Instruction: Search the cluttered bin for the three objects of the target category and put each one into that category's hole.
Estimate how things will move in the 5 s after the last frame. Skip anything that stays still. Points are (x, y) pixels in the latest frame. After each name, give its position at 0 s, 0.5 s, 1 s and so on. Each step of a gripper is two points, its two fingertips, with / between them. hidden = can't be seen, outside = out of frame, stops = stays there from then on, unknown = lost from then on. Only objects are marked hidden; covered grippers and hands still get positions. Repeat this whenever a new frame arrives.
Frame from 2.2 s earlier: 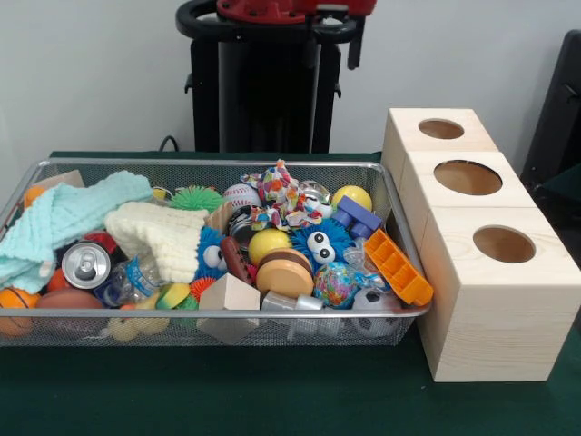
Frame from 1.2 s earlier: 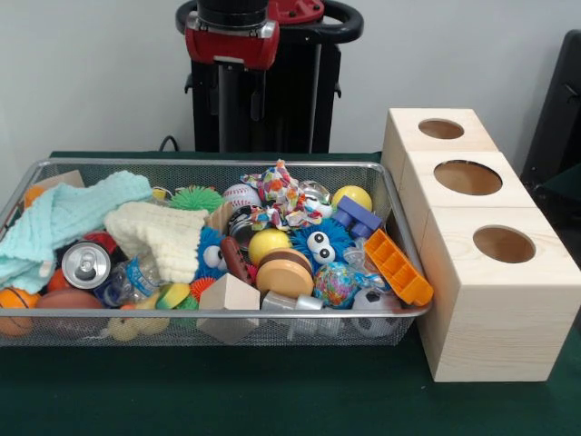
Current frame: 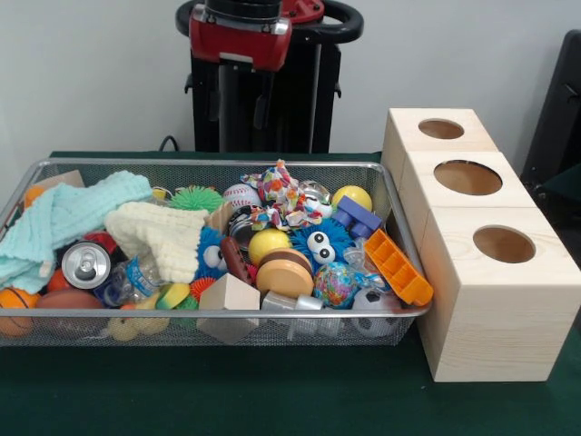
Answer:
crumpled multicolored paper: (272, 183) (272, 183) (272, 183) (272, 183) (272, 183) (272, 183) (272, 183) (272, 183) (272, 183) (268, 183) (257, 182)
gripper: (248, 125)/(213, 119) (220, 132)/(185, 127) (237, 155)/(203, 151) (265, 182)/(232, 180) (298, 201)/(265, 200) (305, 202)/(273, 201) (298, 192)/(267, 192) (299, 178)/(269, 178) (313, 177)/(284, 179) (326, 183)/(300, 187) (308, 176)/(281, 180)

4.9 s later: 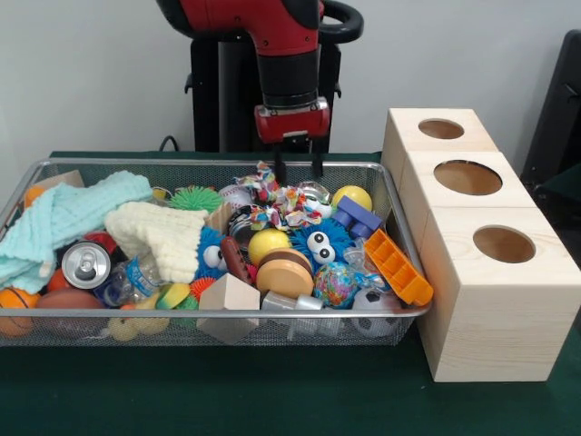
crumpled multicolored paper: (261, 183) (251, 183) (273, 193) (273, 193) (273, 193) (273, 194) (275, 195) (276, 198) (270, 199) stops
gripper: (312, 178)/(285, 182) (284, 155)/(257, 158) (289, 145)/(262, 150) (296, 158)/(268, 162) (285, 173)/(256, 177) (289, 176)/(261, 181) (298, 179)/(271, 185) (298, 183)/(272, 189) (292, 181)/(266, 187) (295, 180)/(270, 185) (293, 185)/(267, 189)

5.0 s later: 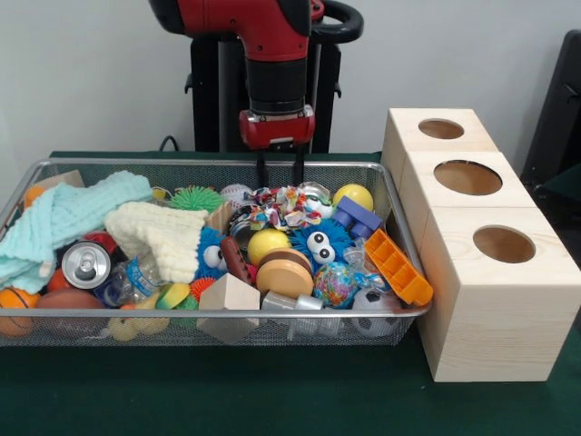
crumpled multicolored paper: (269, 201) (265, 203) (265, 208) (264, 211) (266, 214) (260, 209) (228, 185) (233, 175) (261, 171) (372, 134) (443, 58)
white baseball: (237, 201) (230, 203) (224, 206) (222, 208) (232, 202) (224, 198) (239, 202) (253, 203) stops
gripper: (293, 185)/(267, 189) (280, 193)/(254, 196) (277, 203)/(251, 206) (275, 217)/(249, 220) (274, 225)/(258, 227) (256, 221)/(253, 221) (226, 193)/(222, 193) (237, 185)/(233, 185) (268, 182)/(264, 182) (368, 146)/(364, 146) (441, 70)/(436, 70)

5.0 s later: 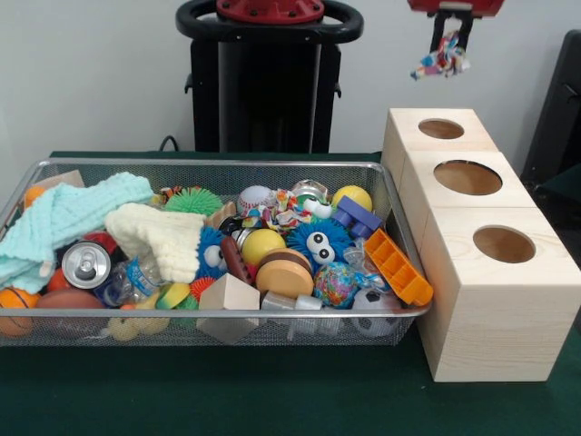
crumpled multicolored paper: (443, 58) (414, 22) (388, 76) (374, 128) (393, 123) (435, 99) (437, 112) (430, 135) (432, 137) (437, 128) (433, 127)
gripper: (441, 70)/(436, 70) (410, 31)/(406, 30) (383, 114)/(379, 114) (367, 154)/(363, 153) (401, 134)/(397, 133) (439, 107)/(435, 107) (436, 128)/(432, 127) (427, 156)/(423, 155) (434, 151)/(430, 150) (438, 138)/(435, 137) (430, 141)/(426, 140)

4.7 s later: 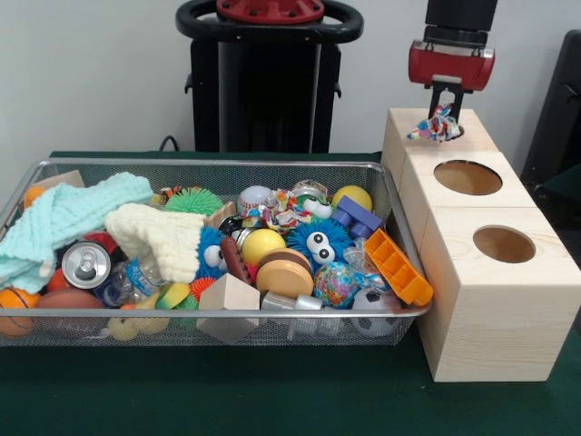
gripper: (437, 138)/(433, 137) (428, 142)/(425, 141) (428, 139)/(424, 139) (432, 131)/(429, 130) (431, 129)/(427, 129) (430, 144)/(427, 143) (435, 151)/(431, 151) (440, 152)/(427, 150) (441, 148)/(427, 145) (446, 136)/(428, 132) (446, 135)/(423, 130)

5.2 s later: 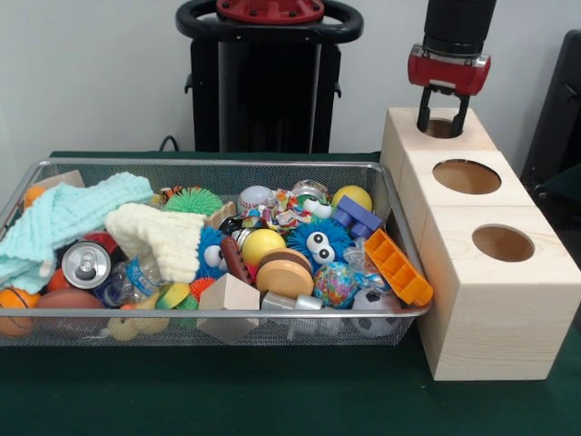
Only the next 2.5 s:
wooden box with three holes: (476, 242) (476, 231) (476, 212) (474, 230) stops
gripper: (445, 136)/(422, 132) (448, 122)/(424, 117) (461, 77)/(434, 73) (448, 69)/(416, 64) (441, 73)/(409, 68) (430, 72)/(398, 67)

